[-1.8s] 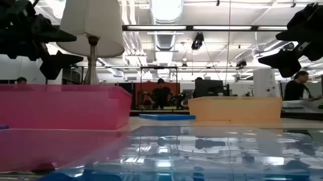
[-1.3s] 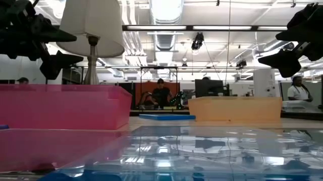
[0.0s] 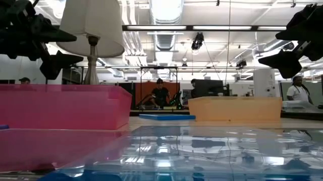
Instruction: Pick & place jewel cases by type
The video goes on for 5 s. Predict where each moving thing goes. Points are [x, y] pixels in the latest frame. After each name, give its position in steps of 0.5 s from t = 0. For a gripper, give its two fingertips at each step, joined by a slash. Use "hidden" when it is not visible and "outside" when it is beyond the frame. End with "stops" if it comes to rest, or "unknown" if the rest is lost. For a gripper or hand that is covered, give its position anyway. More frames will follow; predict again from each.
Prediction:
robot's left gripper: [81, 66]/[76, 49] [82, 66]/[77, 50] [84, 59]/[82, 42] [95, 11]/outside outside outside outside [199, 15]/outside [229, 31]/outside [172, 85]/[229, 39] [163, 135]/[219, 107]
robot's right gripper: [276, 39]/[260, 61] [273, 39]/[259, 62] [270, 33]/[257, 57] [263, 4]/[253, 32] outside outside outside/[237, 9] outside/[235, 19] outside/[241, 27] outside/[238, 32] outside/[236, 33]

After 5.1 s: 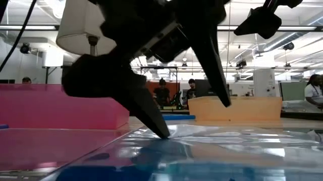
blue plastic disc case: [206, 152] [218, 142] [230, 133] [223, 129] [217, 126] stops
robot's left gripper: [167, 137]/[222, 110] [184, 132]/[223, 113] [189, 126]/[218, 113] [189, 118]/[212, 107] [191, 107]/[213, 93] [180, 87]/[202, 72] [178, 95]/[199, 81] [172, 105]/[194, 91] [173, 111]/[195, 96] [174, 99]/[195, 84] [195, 80]/[212, 63]
robot's right gripper: outside/[236, 33] outside/[237, 32] [253, 29]/[253, 55] [248, 54]/[267, 72] [251, 69]/[277, 87] [248, 84]/[276, 101] [251, 106]/[276, 121] [264, 114]/[266, 115] [266, 116]/[266, 116] [268, 117]/[268, 117] [273, 128]/[273, 128]

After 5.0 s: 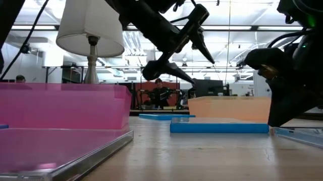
blue plastic disc case: [217, 126] [217, 126] [217, 126] [216, 126] [216, 126] [216, 126] [219, 126] [225, 126] [231, 126] [230, 115] [229, 105]
pink plastic bin: [62, 106] [62, 106] [59, 106] [56, 106] [52, 106] stops
robot's left gripper: [195, 80]/[212, 63] [193, 94]/[207, 77] [179, 113]/[196, 95] [175, 110]/[193, 93] [161, 107]/[180, 92] [159, 111]/[178, 96] [165, 122]/[185, 106] [179, 127]/[199, 108] [185, 122]/[205, 103] [188, 108]/[207, 87] [204, 86]/[220, 62]
robot's right gripper: [273, 128]/[273, 128] [266, 130]/[266, 130] [266, 130]/[267, 130] [267, 131]/[267, 131] [266, 131]/[266, 131] [264, 130]/[264, 130] [260, 129]/[260, 129] [260, 129]/[260, 129] [261, 130]/[261, 130] [261, 130]/[261, 130] [259, 129]/[259, 129]

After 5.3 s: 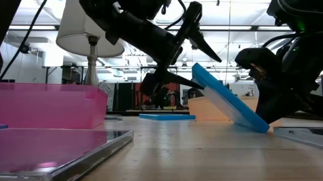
blue plastic disc case: [229, 99] [223, 109] [223, 107] [216, 94] [209, 82] [202, 69] [203, 57] [204, 44] [207, 26] [214, 4] [212, 1]
robot's left gripper: [204, 85]/[220, 61] [197, 105]/[215, 84] [200, 102]/[207, 94] [202, 93]/[204, 91] [198, 82]/[199, 81] [195, 58]/[195, 58] [195, 44]/[196, 44] [197, 39]/[198, 38] [198, 24]/[198, 24] [204, 2]/[204, 1] [204, 0]/outside
robot's right gripper: [259, 129]/[259, 129] [259, 129]/[259, 129] [259, 129]/[260, 129] [260, 129]/[260, 129] [267, 122]/[267, 122] [275, 114]/[275, 115] [264, 109]/[264, 109] [242, 65]/[245, 68] [236, 35]/[242, 48] outside/[230, 13] outside/[229, 7]

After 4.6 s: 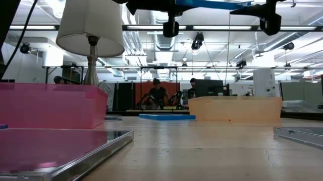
blue plastic disc case: [214, 3] [211, 1] [209, 3] [228, 14] [231, 44] [232, 77] [222, 94] [223, 100] [222, 101] [232, 110] [239, 117]
robot's left gripper: [204, 1]/[204, 1] [204, 0]/outside outside [187, 2]/outside outside outside outside outside outside outside [171, 29]/[176, 17]
robot's right gripper: outside/[229, 13] [228, 1]/[229, 5] outside/[229, 2] [233, 9]/[234, 11] [233, 42]/[233, 43] [231, 73]/[232, 74] [220, 88]/[221, 89] [220, 91]/[223, 94] [212, 81]/[218, 89] [207, 78]/[214, 87] [203, 51]/[209, 61]

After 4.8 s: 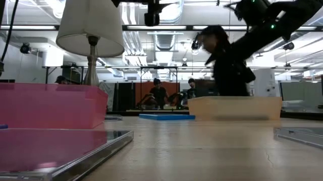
blue plastic disc case: [167, 117] [167, 117] [167, 117] [167, 117] [167, 117] [167, 117] [167, 117] [167, 118] [170, 119] [173, 122] [171, 124]
robot's left gripper: [178, 3]/outside [158, 48]/[165, 41] [152, 78]/[160, 71] [146, 88]/[154, 81] [157, 105]/[166, 98] [158, 106]/[167, 100] [166, 117]/[176, 110] [161, 116]/[174, 111] [164, 118]/[178, 111] [168, 117]/[185, 108] [157, 122]/[177, 112]
robot's right gripper: [204, 65]/[211, 75] [208, 33]/[212, 45] [212, 19]/[214, 33] [213, 18]/[214, 31] [214, 15]/[215, 29] [214, 16]/[215, 30] [215, 18]/[216, 32] [215, 18]/[215, 32] [214, 19]/[215, 32] [222, 29]/[226, 42] [224, 37]/[231, 51]

